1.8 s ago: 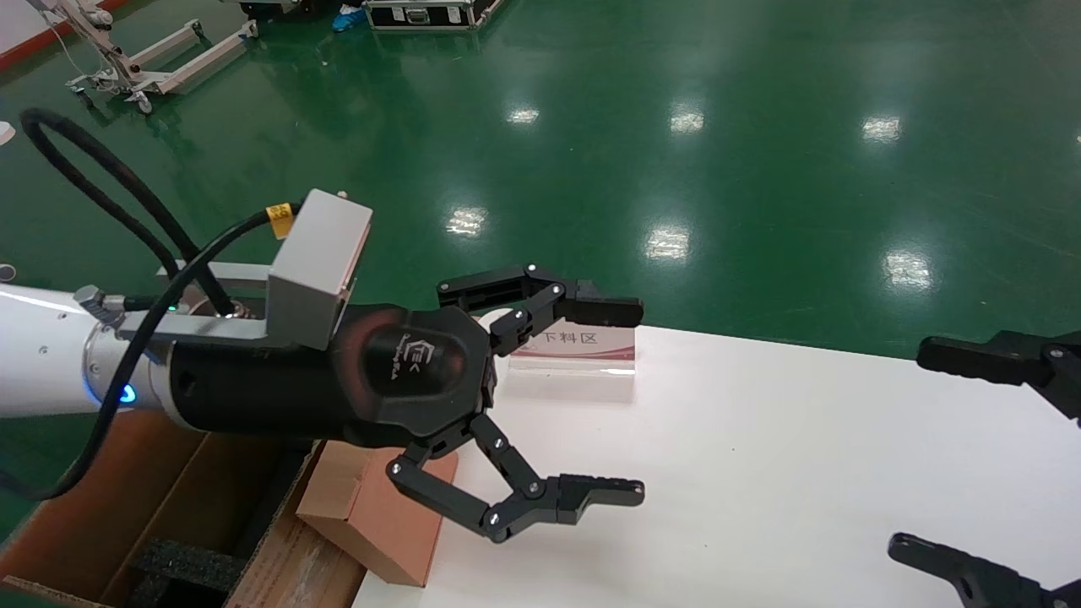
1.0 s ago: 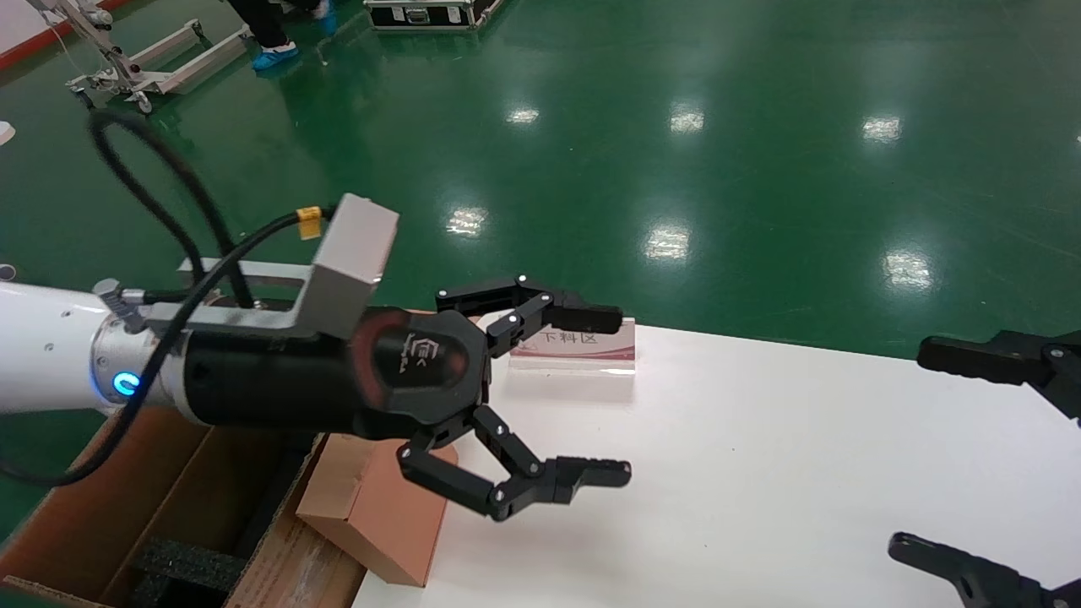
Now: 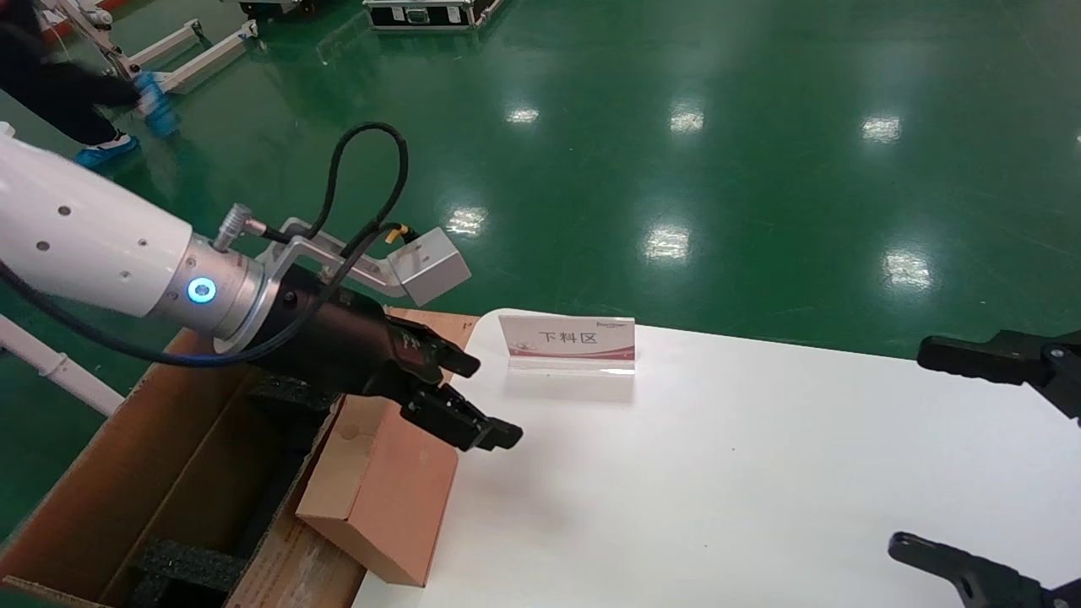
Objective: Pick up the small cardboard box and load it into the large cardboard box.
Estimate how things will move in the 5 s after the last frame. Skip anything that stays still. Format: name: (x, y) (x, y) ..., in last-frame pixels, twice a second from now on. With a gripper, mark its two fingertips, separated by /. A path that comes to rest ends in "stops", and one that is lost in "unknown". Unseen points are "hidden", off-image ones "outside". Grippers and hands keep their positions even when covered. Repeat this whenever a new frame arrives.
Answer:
small cardboard box: (380, 469) (380, 469) (380, 469) (380, 469) (380, 469) (380, 469) (380, 469) (379, 469) (375, 471) (381, 428) (345, 274)
robot's left gripper: (517, 445)/(492, 381) (470, 427)/(437, 370) (407, 448)/(368, 396) (371, 497)/(327, 446) (373, 495)/(326, 448) (388, 481)/(342, 437) (392, 483)/(348, 440) (392, 483)/(349, 440) (390, 480)/(355, 446) (392, 444)/(374, 428) (359, 261)/(349, 253)
robot's right gripper: (1033, 574)/(1048, 388) (1033, 574)/(1048, 388) (1033, 574)/(1048, 388) (1033, 574)/(1048, 388) (1033, 574)/(1048, 388) (1033, 574)/(1048, 388) (1033, 574)/(1048, 388) (1030, 569)/(1045, 389) (1010, 540)/(1024, 402) (992, 494)/(1000, 429) (989, 467)/(991, 451)

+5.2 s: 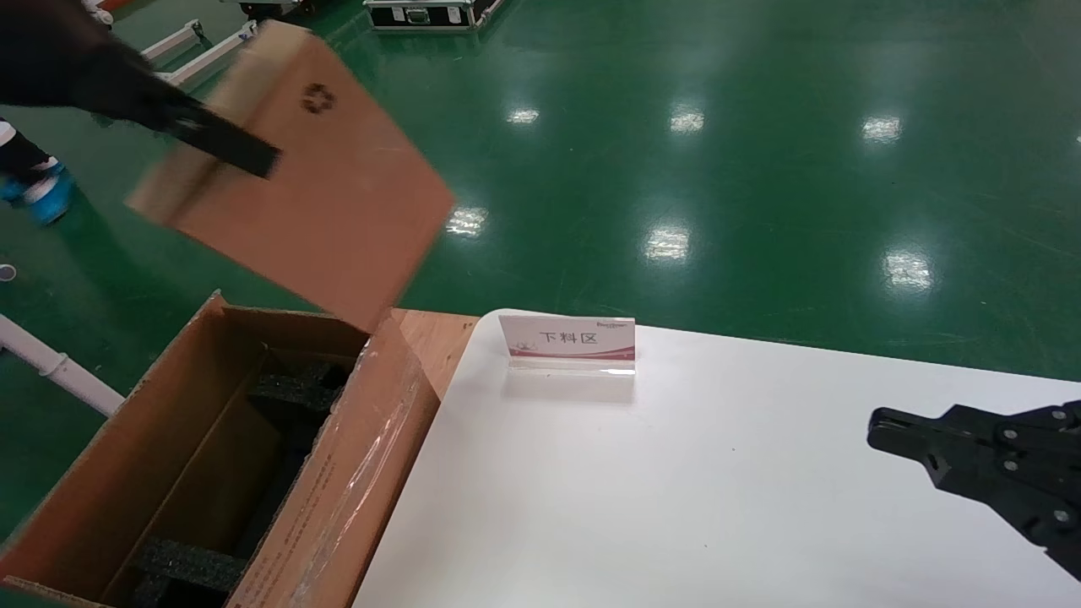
small cardboard box: (297, 177) (125, 336) (105, 415) (118, 426) (126, 438) (128, 433) (131, 428) (145, 426) (152, 448) (154, 461) (158, 470)
robot's left gripper: (296, 211)/(286, 203) (135, 305)/(125, 299) (102, 388)/(91, 383) (116, 414)/(106, 410) (126, 430)/(117, 426) (132, 429)/(123, 425) (139, 411)/(130, 407) (149, 409)/(140, 405) (153, 430)/(144, 427) (156, 450)/(148, 447) (156, 463)/(147, 460)
robot's right gripper: (989, 464)/(990, 454) (989, 463)/(990, 455) (989, 467)/(991, 451) (992, 494)/(1000, 429) (1013, 544)/(1027, 400) (1031, 570)/(1046, 389) stops

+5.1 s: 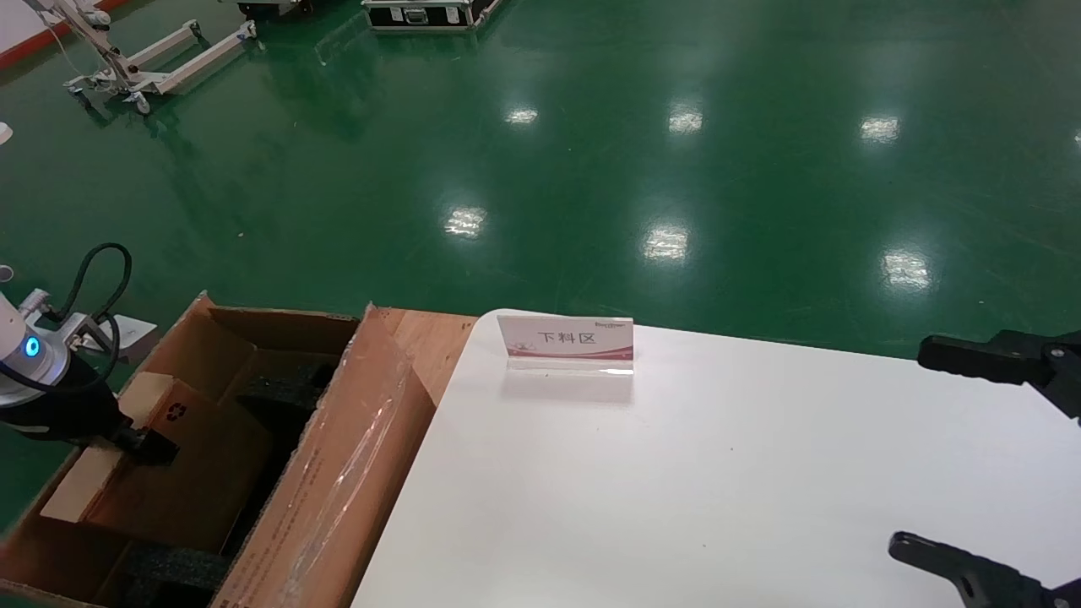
small cardboard box: (159, 471) (174, 475) (234, 499) (247, 503) stops
robot's left gripper: (156, 464)/(146, 460) (161, 466)/(136, 457) (198, 442)/(152, 422) (273, 336)/(224, 304) (314, 292)/(265, 251) (424, 336)/(391, 284) (537, 402)/(519, 330) (626, 470)/(623, 361) (647, 508)/(654, 354) stops

